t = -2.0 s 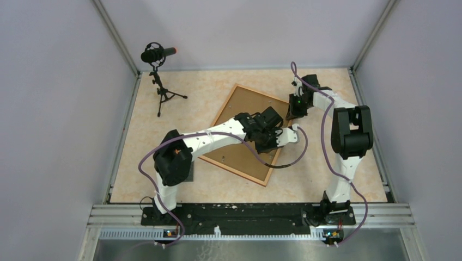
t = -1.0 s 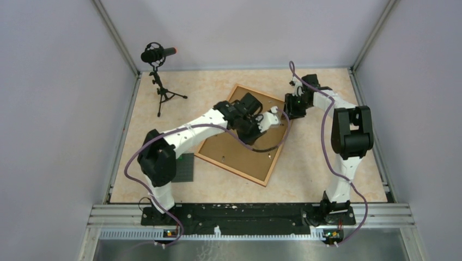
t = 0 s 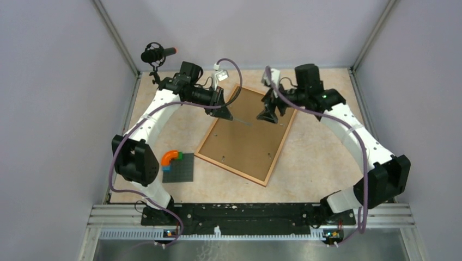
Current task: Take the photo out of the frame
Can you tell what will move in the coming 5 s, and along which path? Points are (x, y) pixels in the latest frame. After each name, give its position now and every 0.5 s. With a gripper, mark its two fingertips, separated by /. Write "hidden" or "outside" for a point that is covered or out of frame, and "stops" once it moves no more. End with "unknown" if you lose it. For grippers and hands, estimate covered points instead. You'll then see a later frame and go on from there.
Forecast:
yellow-handled screwdriver: (231, 118) (232, 119) (233, 120) (235, 120) (268, 106) (328, 130) (344, 158) (349, 165) stops
robot's left gripper: (232, 117)/(233, 118) (234, 120)/(234, 121) (233, 120)/(234, 121) (234, 120)/(235, 120) (222, 110)/(229, 114) (220, 110)/(228, 118) (221, 121)/(229, 131) (221, 124)/(228, 135) (225, 132)/(228, 149) (232, 133)/(231, 152) (228, 131)/(228, 151)
robot's right gripper: (257, 116)/(261, 101) (242, 129)/(243, 120) (243, 124)/(243, 123) (243, 125)/(243, 124) (275, 111)/(275, 111) (337, 150)/(337, 150) (353, 178)/(354, 178) (354, 180)/(361, 178) (348, 167)/(365, 164) (325, 128)/(342, 125) (301, 118)/(316, 113)

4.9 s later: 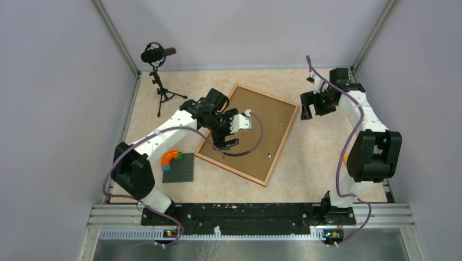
wooden picture frame: (250, 130) (250, 130) (250, 130) (250, 130) (250, 130) (250, 130) (251, 130) (255, 128) (257, 127) stops
brown backing board: (250, 130) (250, 130) (250, 130) (250, 130) (250, 130) (250, 130) (251, 130) (255, 128) (257, 127) stops
robot's left gripper: (229, 130)/(229, 149) (233, 147)/(230, 167) (236, 155)/(232, 173) (238, 160)/(233, 174) (241, 169)/(237, 179) (241, 171)/(239, 176) (245, 173)/(245, 173) (250, 170)/(250, 170) (255, 167)/(255, 167) (258, 167)/(258, 167) (258, 167)/(258, 167)
robot's right gripper: (302, 118)/(318, 113) (295, 127)/(310, 124) (291, 131)/(305, 128) (295, 128)/(309, 127) (299, 127)/(312, 129) (297, 130)/(310, 133) (294, 135)/(306, 140) (288, 140)/(296, 148) (284, 143)/(290, 152) (278, 141)/(280, 149) (277, 134)/(278, 140)

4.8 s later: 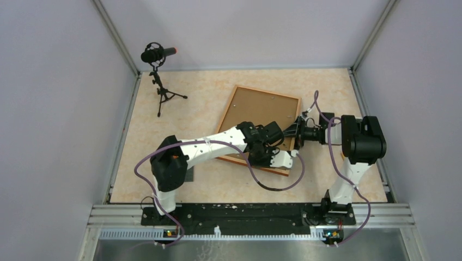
wooden picture frame: (260, 127) (259, 128) (264, 123) (278, 108) (297, 81) (303, 64) (280, 77) (261, 90) (261, 105) (261, 113) (259, 117)
sunset photo: hidden hidden hidden hidden hidden hidden hidden hidden (261, 105) (260, 114) (259, 117)
brown backing board: (260, 127) (259, 128) (264, 123) (278, 108) (296, 81) (310, 59) hidden hidden hidden hidden hidden
robot's left gripper: (258, 167)/(258, 167) (259, 165)/(258, 168) (254, 134)/(257, 154) (233, 116)/(243, 132) (225, 106)/(237, 118) (209, 97)/(223, 103) (178, 60)/(197, 64) (171, 50)/(191, 55) (171, 58)/(189, 61) (171, 66)/(189, 69) (171, 68)/(189, 71)
robot's right gripper: (277, 135)/(279, 142) (277, 136)/(278, 138) (282, 129)/(283, 131) (297, 108)/(298, 109) (315, 82)/(317, 82) (312, 67)/(315, 66) (283, 81)/(284, 78) (274, 96)/(275, 93) (268, 113)/(268, 110) (268, 129)/(269, 126) (265, 136)/(265, 132)

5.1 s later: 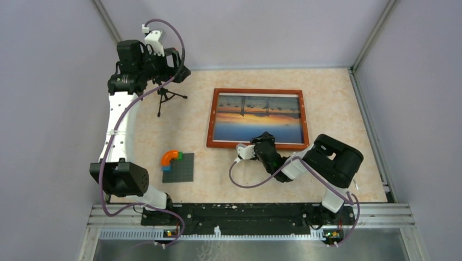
wooden picture frame: (258, 118) (255, 124) (255, 125) (255, 125) (255, 125) (255, 129) (255, 140) (255, 142) (258, 137) (260, 135) (252, 138)
sunset photo: (258, 118) (255, 125) (255, 125) (255, 125) (255, 125) (255, 129) (255, 140) (255, 142) (258, 138) (259, 136) (252, 138)
robot's left gripper: (171, 68)/(189, 71) (175, 71)/(192, 75) (183, 85)/(197, 91) (188, 120)/(200, 131) (198, 134)/(206, 148) (200, 141)/(208, 154) (200, 157)/(205, 165) (204, 149)/(209, 156) (216, 120)/(221, 128) (213, 117)/(222, 123) (222, 118)/(231, 120)
robot's right gripper: (264, 141)/(265, 132) (256, 155)/(256, 138) (251, 174)/(249, 155) (261, 101)/(271, 92) (265, 101)/(276, 97) (269, 104)/(279, 102) (279, 122)/(288, 124) (283, 135)/(291, 139) (286, 146)/(295, 151) (286, 152)/(295, 156) (273, 159)/(283, 165)

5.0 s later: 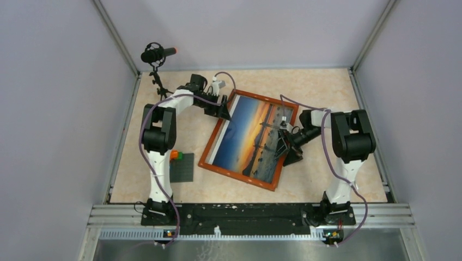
wooden picture frame: (251, 138) (259, 138) (260, 139) (261, 139) (261, 139) (259, 133) (256, 129) (252, 133) stops
sunset photo: (251, 138) (259, 138) (260, 139) (261, 139) (261, 139) (260, 136) (257, 134) (252, 138) stops
brown backing board: hidden (260, 140) (260, 140) (261, 140) (261, 140) (259, 138) (255, 137) (251, 139) stops
robot's left gripper: (222, 117)/(231, 120) (237, 108)/(244, 112) (228, 100)/(237, 110) (225, 139)/(224, 160) (235, 159)/(229, 178) (225, 137)/(223, 155) (205, 113)/(207, 131) (199, 129)/(204, 147) (202, 128)/(214, 134) (204, 128)/(209, 129) (204, 130)/(208, 131)
robot's right gripper: (273, 159)/(283, 165) (300, 157)/(311, 160) (307, 105)/(320, 104) (284, 104)/(296, 103) (286, 109)/(297, 108) (296, 119)/(307, 116) (294, 140)/(304, 141) (290, 150)/(299, 155) (291, 151)/(301, 156) (292, 145)/(304, 148) (292, 143)/(303, 145)

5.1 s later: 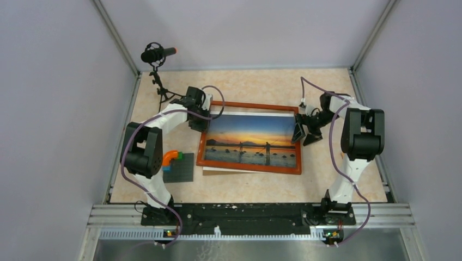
wooden picture frame: (250, 136) (250, 142) (251, 142) (253, 142) (252, 142) (251, 142) (250, 143) (250, 135) (248, 132) (246, 127) (246, 126)
robot's left gripper: (203, 131)/(207, 132) (198, 143)/(207, 143) (203, 137)/(213, 139) (201, 135)/(213, 137) (202, 140)/(208, 141) (203, 141)/(207, 142) (203, 140)/(207, 141) (203, 134)/(207, 135) (202, 130)/(206, 130) (200, 127)/(203, 127) (196, 115)/(208, 118)
robot's right gripper: (292, 143)/(303, 145) (291, 142)/(302, 144) (292, 143)/(302, 145) (295, 151)/(306, 153) (299, 152)/(305, 152) (295, 150)/(304, 151) (295, 148)/(299, 149) (295, 141)/(298, 141) (293, 136)/(296, 136) (290, 131)/(292, 131) (288, 126)/(298, 126)

